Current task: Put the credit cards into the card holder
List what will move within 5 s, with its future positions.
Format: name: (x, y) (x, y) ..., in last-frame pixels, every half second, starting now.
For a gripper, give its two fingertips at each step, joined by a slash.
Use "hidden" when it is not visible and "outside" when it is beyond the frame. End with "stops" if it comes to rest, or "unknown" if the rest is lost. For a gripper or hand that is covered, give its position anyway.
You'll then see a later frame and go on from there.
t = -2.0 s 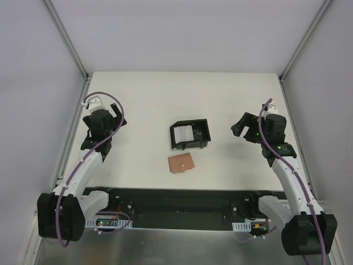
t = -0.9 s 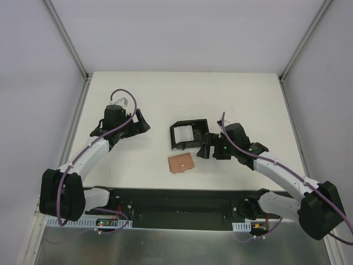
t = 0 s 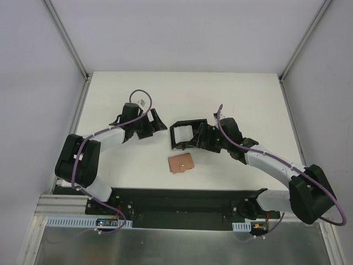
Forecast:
brown leather card holder: (181, 163) (181, 163) (181, 163) (181, 163) (181, 163) (179, 163) (177, 163) (179, 165) (180, 169) (179, 170) (179, 172)
robot's left gripper: (154, 133)/(167, 127) (161, 133)/(173, 126) (166, 126)/(176, 119) (166, 123)/(178, 116) (154, 140)/(167, 136) (163, 159)/(174, 158) (168, 160)/(171, 160) (171, 162)/(171, 162) (172, 163)/(172, 163) (169, 164)/(172, 164) (163, 155)/(174, 159)
robot's right gripper: (189, 143)/(202, 147) (187, 141)/(199, 146) (184, 139)/(197, 144) (183, 135)/(196, 140) (194, 159)/(202, 162) (185, 160)/(190, 161) (180, 163)/(184, 164) (183, 161)/(192, 163) (184, 162)/(193, 162) (185, 166)/(185, 166) (184, 166)/(184, 166)

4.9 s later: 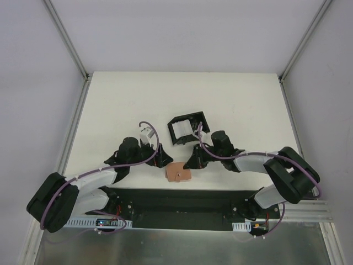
robot's left gripper: (162, 154)/(173, 159) (172, 163)/(176, 166) (173, 163)/(178, 167) (176, 166)/(176, 166) (174, 165)/(174, 165) (173, 164)/(173, 164) (172, 164)/(172, 164) (169, 163)/(170, 163) (169, 163)/(170, 163) (169, 161)/(169, 161) (166, 164)/(167, 164)
robot's right gripper: (184, 167)/(184, 166) (186, 167)/(187, 166) (187, 166)/(187, 166) (187, 164)/(189, 163) (189, 158)/(195, 155) (182, 168)/(188, 167) (179, 169)/(184, 168) (180, 171)/(182, 170) (178, 171)/(179, 171) (175, 177)/(175, 177) (178, 187)/(181, 184)

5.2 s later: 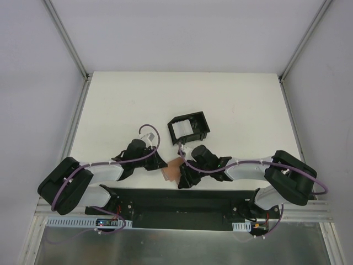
brown leather card holder: (174, 169) (173, 167) (174, 167) (174, 167) (174, 167) (174, 167) (171, 164) (172, 170) (176, 181) (178, 183) (179, 183)
robot's left gripper: (166, 164)/(166, 164) (157, 167)/(162, 165) (152, 155)/(166, 152) (147, 155)/(163, 153) (146, 157)/(162, 156) (146, 159)/(161, 158) (150, 160)/(166, 160) (151, 161)/(166, 161) (156, 174)/(167, 172) (162, 184)/(172, 183) (168, 185)/(176, 184)
robot's right gripper: (179, 186)/(182, 184) (188, 175)/(193, 173) (187, 166)/(196, 168) (185, 170)/(193, 173) (181, 167)/(186, 169) (185, 169)/(185, 169) (175, 157)/(175, 157) (183, 166)/(183, 166) (191, 180)/(191, 180) (196, 182)/(196, 182) (198, 183)/(198, 183)

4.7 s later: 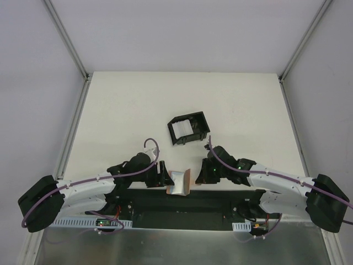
brown leather card holder: (179, 183) (180, 183) (181, 182) (184, 180) (186, 178) (186, 178) (184, 177) (182, 174) (179, 172) (176, 173) (178, 172)
robot's left gripper: (165, 184)/(174, 183) (167, 188)/(176, 186) (170, 184)/(178, 183) (177, 177)/(182, 177) (177, 171)/(181, 171) (178, 171)/(180, 171) (177, 172)/(178, 172) (177, 170)/(178, 170) (167, 172)/(167, 172) (163, 174)/(163, 174) (166, 171)/(166, 171)
robot's right gripper: (197, 182)/(197, 182) (198, 183)/(198, 183) (199, 183)/(199, 183) (199, 184)/(199, 184) (200, 184)/(200, 184) (200, 184)/(200, 184) (197, 177)/(197, 177) (195, 174)/(195, 174) (193, 167)/(193, 167) (198, 165)/(198, 165) (196, 159)/(200, 159)

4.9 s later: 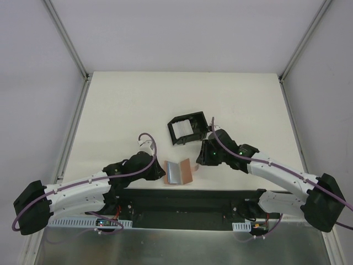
robot's right gripper: (197, 161)/(202, 161) (183, 159)/(185, 159) (182, 164)/(187, 164) (184, 167)/(190, 167) (177, 166)/(187, 166) (177, 167)/(186, 166) (174, 166)/(184, 165) (180, 168)/(186, 167) (191, 170)/(194, 169) (196, 170)/(200, 169) (185, 161)/(186, 161)

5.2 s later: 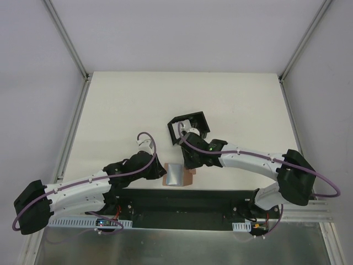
robot's left gripper: (164, 171)/(166, 171) (158, 173)/(167, 173) (162, 171)/(169, 171) (162, 169)/(167, 168) (170, 170)/(170, 170) (171, 169)/(171, 169) (172, 167)/(172, 167) (171, 168)/(171, 168) (167, 168)/(167, 168) (166, 170)/(166, 170) (168, 167)/(169, 167)
robot's right gripper: (186, 165)/(189, 165) (192, 170)/(197, 168) (193, 170)/(198, 169) (195, 171)/(200, 170) (195, 171)/(200, 170) (191, 169)/(196, 168) (178, 162)/(183, 161) (184, 166)/(189, 165) (192, 172)/(196, 171) (197, 172)/(201, 171) (190, 161)/(192, 160)

